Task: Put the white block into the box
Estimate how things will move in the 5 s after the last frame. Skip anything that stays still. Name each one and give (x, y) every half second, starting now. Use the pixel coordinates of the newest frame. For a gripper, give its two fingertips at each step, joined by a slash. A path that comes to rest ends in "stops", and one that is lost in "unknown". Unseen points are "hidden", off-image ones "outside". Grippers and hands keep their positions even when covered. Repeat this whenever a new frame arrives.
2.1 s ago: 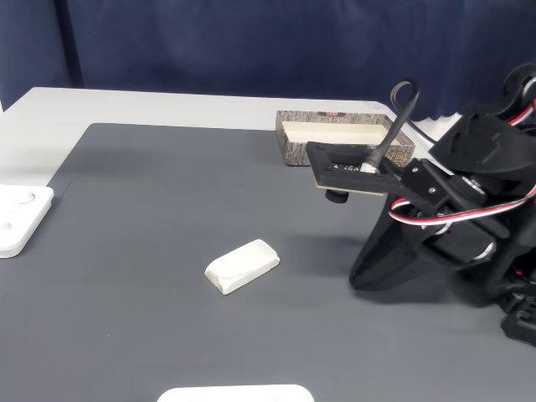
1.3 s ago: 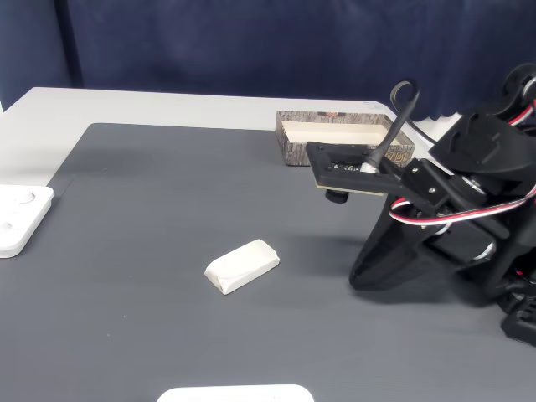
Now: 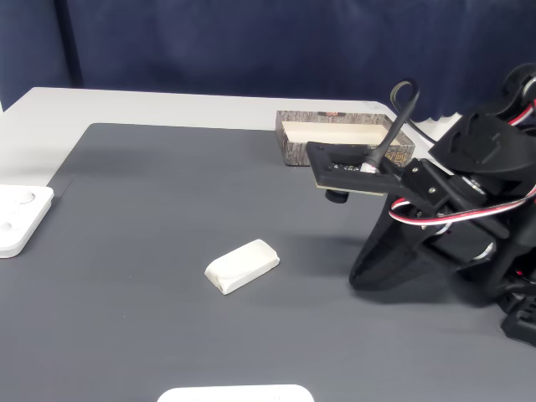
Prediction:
gripper: (376, 297)/(375, 297) (386, 294)/(385, 294) (375, 249)/(374, 249) (319, 230)/(319, 230) (270, 240)/(270, 240) (273, 254)/(273, 254) (272, 257)/(272, 256) (272, 257)/(272, 256) (257, 248)/(257, 247) (257, 250)/(242, 229) (251, 247)/(231, 216)

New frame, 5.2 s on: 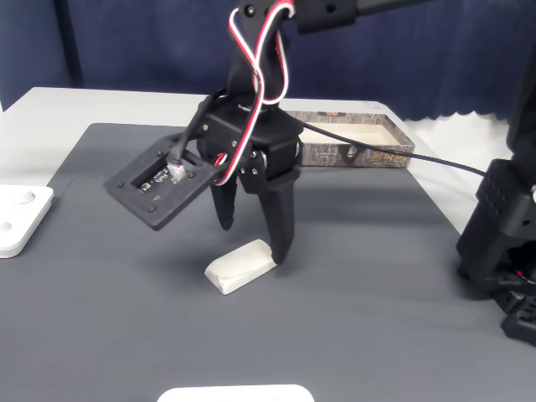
white block: (242, 266) (242, 266) (242, 266) (242, 266) (242, 266) (239, 266) (242, 257) (264, 213) (286, 170) (315, 136) (343, 118)
gripper: (245, 247)/(224, 213) (235, 255)/(216, 220) (232, 265)/(213, 230) (238, 271)/(217, 236) (239, 274)/(220, 243) (240, 276)/(225, 254) (245, 278)/(229, 262) (259, 270)/(245, 257) (291, 195)/(280, 182) (316, 141)/(313, 131) (339, 119)/(346, 114)

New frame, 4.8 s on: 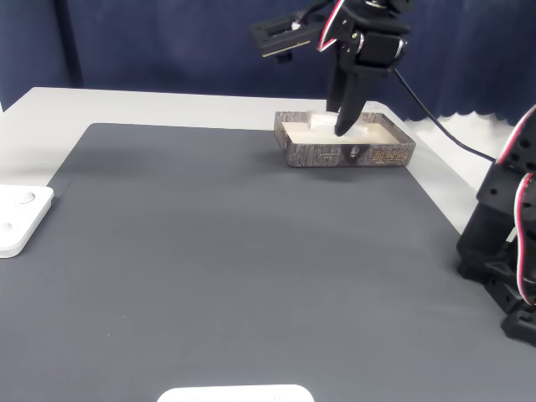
white block: (338, 125) (351, 113) (357, 121) (341, 130) (334, 134) (331, 137) (330, 139) (329, 140) (329, 141) (329, 141) hidden
gripper: (334, 129)/(338, 122) (344, 110)/(354, 107) (344, 116)/(357, 115) (329, 125)/(341, 124) (322, 134)/(334, 133) (320, 133)/(345, 130) (317, 126)/(346, 122) (318, 95)/(342, 90) (336, 116)/(337, 115) (327, 173)/(326, 173) (351, 240)/(350, 240)

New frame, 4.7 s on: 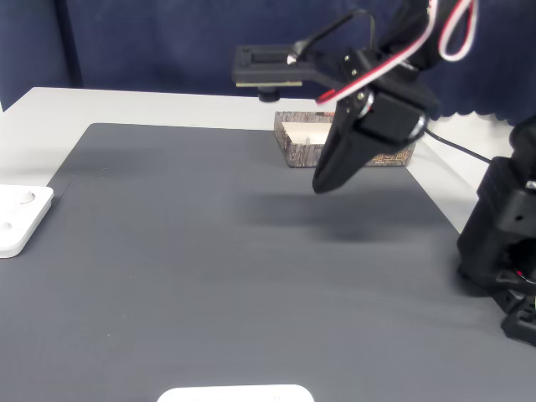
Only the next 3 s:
gripper: (335, 205)/(335, 204) (367, 267)/(366, 267) (361, 286)/(360, 285) (376, 295)/(375, 295) (376, 295)/(376, 295) (378, 300)/(378, 300) (382, 308)/(381, 307)

